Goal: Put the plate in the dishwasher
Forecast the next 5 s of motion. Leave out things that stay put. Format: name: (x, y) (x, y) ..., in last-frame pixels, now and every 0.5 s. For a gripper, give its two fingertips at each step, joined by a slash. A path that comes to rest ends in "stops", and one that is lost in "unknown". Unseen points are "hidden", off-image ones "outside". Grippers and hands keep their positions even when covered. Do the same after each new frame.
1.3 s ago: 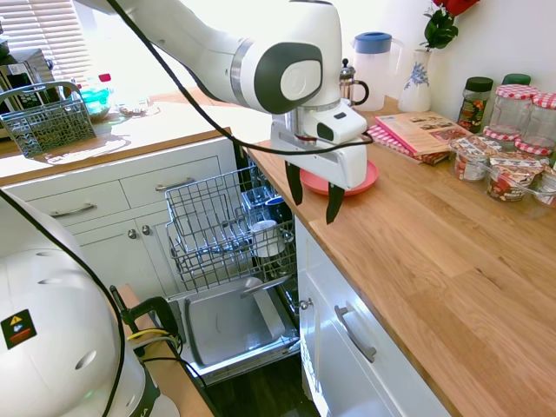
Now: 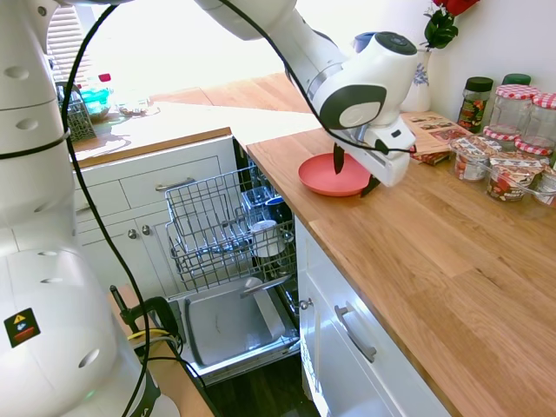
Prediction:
red plate: (335, 175) (333, 174) (330, 172) (321, 170) (267, 132) (206, 122) (202, 126) (218, 135) (214, 163) (207, 193) (205, 207)
robot gripper with black fingers: (337, 174)/(361, 196) (343, 179)/(359, 195) (346, 185)/(355, 194) (347, 180)/(350, 185) (291, 128)/(293, 130) (219, 103)/(222, 102) (201, 99)/(204, 98) (211, 105)/(215, 103) (208, 134)/(212, 132) (204, 166)/(208, 164) (200, 180)/(204, 178)

